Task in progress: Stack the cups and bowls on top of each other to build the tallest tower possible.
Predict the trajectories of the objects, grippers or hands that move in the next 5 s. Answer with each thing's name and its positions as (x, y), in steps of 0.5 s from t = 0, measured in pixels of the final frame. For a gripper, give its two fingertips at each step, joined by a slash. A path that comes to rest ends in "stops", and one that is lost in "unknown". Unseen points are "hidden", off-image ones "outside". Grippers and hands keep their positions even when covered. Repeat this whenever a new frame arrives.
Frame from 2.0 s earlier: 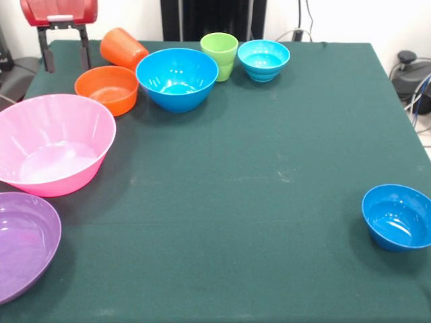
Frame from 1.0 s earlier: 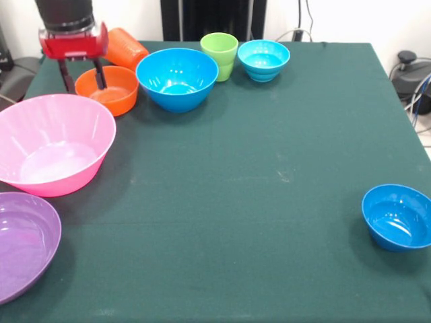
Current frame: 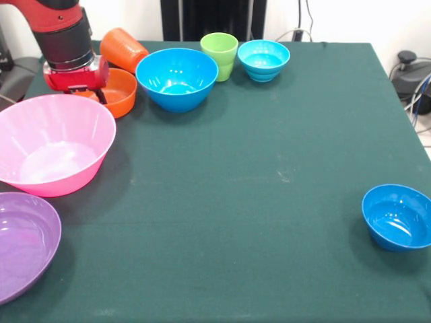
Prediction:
orange bowl: (106, 93) (105, 94) (106, 96) (106, 96) (107, 96) (117, 87) (127, 71) (129, 64) (133, 64) (134, 59) (138, 46)
large blue bowl: (177, 79) (177, 79) (177, 79) (177, 79) (177, 79) (186, 77) (195, 74) (197, 76) (202, 75) (205, 75) (206, 75)
green cup: (219, 55) (219, 55) (219, 55) (219, 55) (219, 55) (221, 54) (224, 51) (224, 51) (224, 46) (225, 36) (224, 34)
gripper: (105, 116)/(85, 118) (105, 116)/(84, 118) (91, 118)/(88, 118) (91, 118)/(88, 118) (92, 117)/(88, 118) (93, 106)/(93, 106) (103, 76)/(103, 76) (102, 71)/(102, 71) (110, 75)/(110, 75) (111, 71)/(111, 71) (113, 51)/(113, 51)

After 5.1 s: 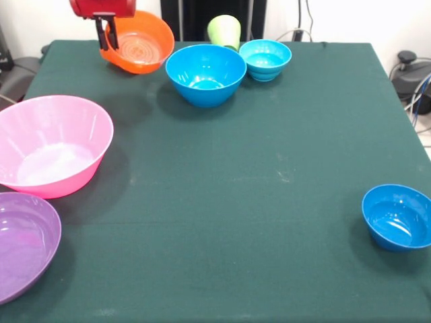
orange bowl: (139, 42) (139, 41) (144, 33) (150, 28) (154, 24) (181, 38) (181, 48) (183, 53) (185, 54) (183, 53) (178, 48)
gripper: (113, 49)/(113, 49) (112, 47)/(112, 47) (117, 37)/(117, 37) (120, 33)/(120, 33) (127, 27)/(127, 27) (154, 42)/(154, 42) (154, 52)/(154, 52) (158, 55)/(158, 55) (159, 56)/(159, 56) (155, 55)/(155, 55) (151, 49)/(151, 49)

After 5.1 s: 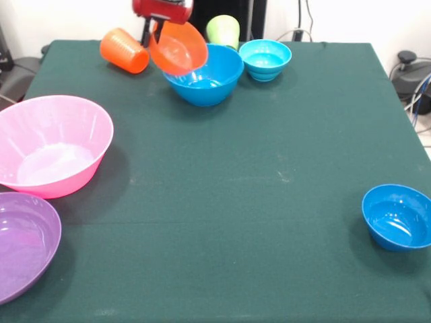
orange bowl: (178, 48) (192, 38) (191, 31) (199, 24) (210, 22) (193, 17) (189, 19) (182, 29) (179, 30) (183, 39) (204, 74)
gripper: (153, 47)/(153, 47) (166, 37)/(166, 37) (162, 30)/(162, 30) (177, 19)/(177, 19) (183, 17)/(183, 17) (166, 8)/(166, 8) (163, 14)/(163, 14) (154, 23)/(154, 23) (153, 24)/(153, 24) (158, 27)/(145, 20) (155, 29)/(135, 16)

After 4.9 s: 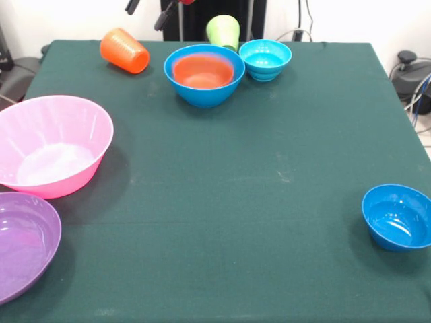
gripper: (156, 29)/(135, 17) (156, 30)/(135, 18) (149, 67)/(129, 59) (143, 98)/(124, 92) (149, 101)/(129, 96) (151, 96)/(131, 91) (140, 81)/(119, 76) (140, 81)/(118, 77) (139, 85)/(117, 81) (138, 86)/(116, 84) (150, 86)/(129, 84)

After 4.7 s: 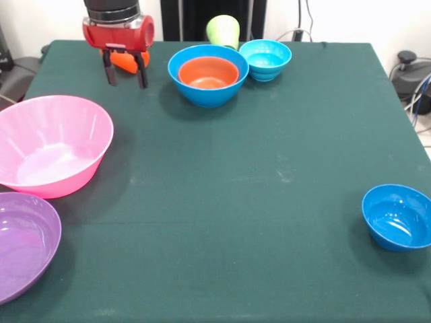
large pink bowl: (46, 146) (46, 146) (46, 146) (46, 146) (46, 146) (46, 146) (46, 146) (46, 146) (46, 146) (46, 146) (57, 151)
gripper: (141, 87)/(119, 85) (151, 85)/(129, 83) (146, 78)/(123, 76) (141, 67)/(116, 68) (101, 74)/(75, 76) (70, 80)/(44, 82) (64, 78)/(39, 80) (60, 78)/(34, 80) (39, 74)/(14, 75) (46, 84)/(22, 85) (59, 104)/(35, 107)

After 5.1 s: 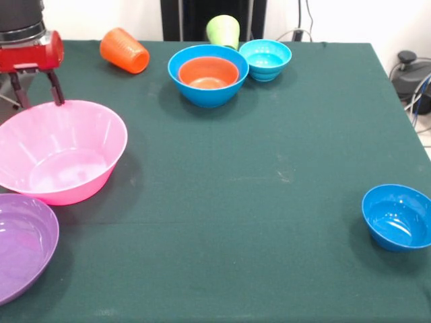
large pink bowl: (59, 152) (59, 152) (59, 152) (56, 150) (54, 148) (55, 149) (55, 149) (64, 153) (71, 163) (79, 172) (82, 174)
purple bowl: (12, 247) (12, 247) (12, 247) (12, 247) (12, 247) (12, 247) (12, 247) (10, 248) (6, 251) stops
gripper: (59, 104)/(34, 106) (39, 96)/(14, 98) (36, 95)/(11, 96) (49, 103)/(25, 105) (53, 107)/(30, 109) (48, 110)/(25, 112) (48, 110)/(25, 112) (46, 109)/(23, 111) (51, 128)/(27, 130) (61, 152)/(36, 155) (57, 157)/(32, 161)

